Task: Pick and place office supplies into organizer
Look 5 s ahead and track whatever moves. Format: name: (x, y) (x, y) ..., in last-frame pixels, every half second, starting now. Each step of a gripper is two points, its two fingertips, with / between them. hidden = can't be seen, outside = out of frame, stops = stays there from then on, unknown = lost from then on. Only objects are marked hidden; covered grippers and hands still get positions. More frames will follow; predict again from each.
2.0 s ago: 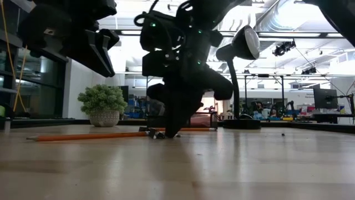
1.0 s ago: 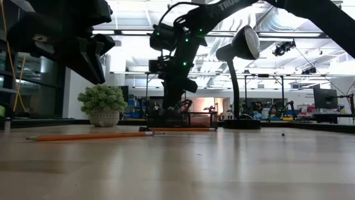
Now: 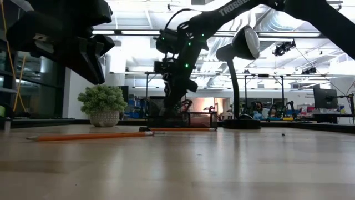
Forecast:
black binder clip: (150, 131) (150, 131) (150, 131) (150, 130) (150, 130) (151, 128) (152, 123) (154, 113) (158, 105) (164, 111) (164, 113)
robot's right gripper: (166, 107)/(165, 106) (158, 101)/(156, 101) (150, 117)/(148, 117) (152, 130)/(149, 129) (155, 137)/(153, 136) (163, 147)/(163, 147) (157, 136)/(157, 136) (152, 111)/(152, 111) (161, 106)/(161, 106) (165, 107)/(165, 107) (164, 105)/(164, 104)

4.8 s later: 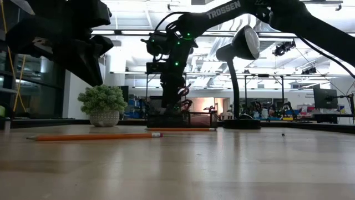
robot's left gripper: (100, 85)/(96, 86) (99, 86)/(95, 86) (102, 85)/(98, 86) (104, 83)/(100, 84) (133, 60)/(130, 61) (169, 45)/(169, 45) (170, 69)/(170, 69) (193, 69)/(192, 70) (214, 83)/(213, 84) (217, 102)/(217, 103) (213, 115)/(213, 116)
robot's right gripper: (164, 107)/(164, 106) (168, 98)/(168, 98) (189, 90)/(189, 91) (207, 99)/(207, 99) (240, 77)/(240, 77) (251, 94)/(251, 94) (236, 92)/(236, 92) (236, 88)/(236, 88) (241, 79)/(241, 79) (248, 79)/(248, 79) (253, 79)/(252, 80)

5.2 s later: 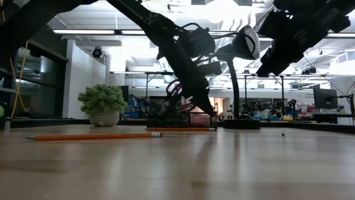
robot's left gripper: (213, 115)/(213, 116) (211, 111)/(210, 112) (220, 110)/(219, 110) (216, 116)/(216, 117) (218, 116)/(218, 116) (237, 96)/(236, 96) (223, 112)/(221, 112) (214, 115)/(215, 115) (217, 117)/(218, 118) (186, 97)/(185, 97) (164, 89)/(161, 88)
robot's right gripper: (256, 75)/(256, 75) (268, 73)/(268, 74) stops

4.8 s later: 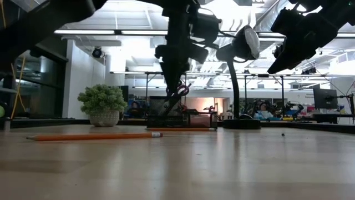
orange pencil with pink eraser: (95, 137) (95, 137) (95, 137) (95, 137) (95, 137) (95, 137) (96, 137) (95, 136) (105, 125) (137, 98) (165, 74)
robot's left gripper: (172, 92)/(170, 92) (156, 89)/(154, 86) (153, 108)/(155, 104) (162, 121)/(167, 120) (155, 133)/(158, 134) (155, 133)/(158, 134) (161, 137)/(163, 138) (161, 138)/(161, 138) (155, 115)/(156, 115) (172, 72)/(172, 72) (185, 52)/(185, 52)
robot's right gripper: (268, 73)/(268, 73) (267, 74)/(266, 74) (264, 71)/(264, 71) (262, 68)/(261, 69) stops

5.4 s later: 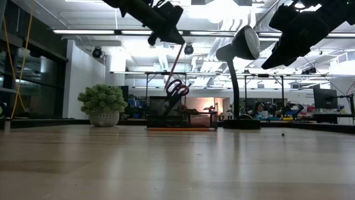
orange pencil with pink eraser: (174, 66) (169, 71) (173, 82) (176, 89) (175, 97) (174, 101) stops
robot's left gripper: (184, 43)/(184, 43) (179, 49)/(179, 49) (185, 63)/(185, 63) (192, 66)/(192, 66) (189, 73)/(189, 73) (193, 64)/(195, 64) (203, 69)/(203, 69) (213, 98)/(214, 99) (220, 105)/(222, 105) (196, 116)/(197, 115) (164, 106)/(163, 106)
robot's right gripper: (262, 68)/(262, 68) (262, 68)/(262, 68) (261, 69)/(261, 69) (261, 69)/(261, 69) (261, 69)/(261, 69) (261, 69)/(261, 69) (269, 74)/(269, 75) (280, 73)/(280, 73) (289, 75)/(289, 75) stops

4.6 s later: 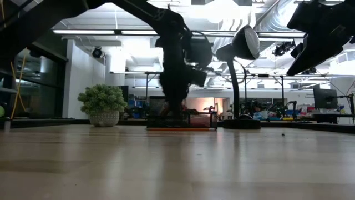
orange pencil: (181, 129) (181, 129) (181, 129) (181, 129) (181, 129) (181, 129) (181, 129) (181, 129) (181, 129) (181, 128) (189, 123)
robot's left gripper: (179, 120)/(178, 119) (165, 104)/(163, 104) (146, 124)/(144, 125) (145, 124)/(144, 125) (146, 124)/(146, 124) (147, 124)/(147, 125) (148, 126)/(147, 127) (147, 130)/(146, 130) (147, 131)/(146, 131) (147, 131)/(147, 131) (158, 124)/(158, 124)

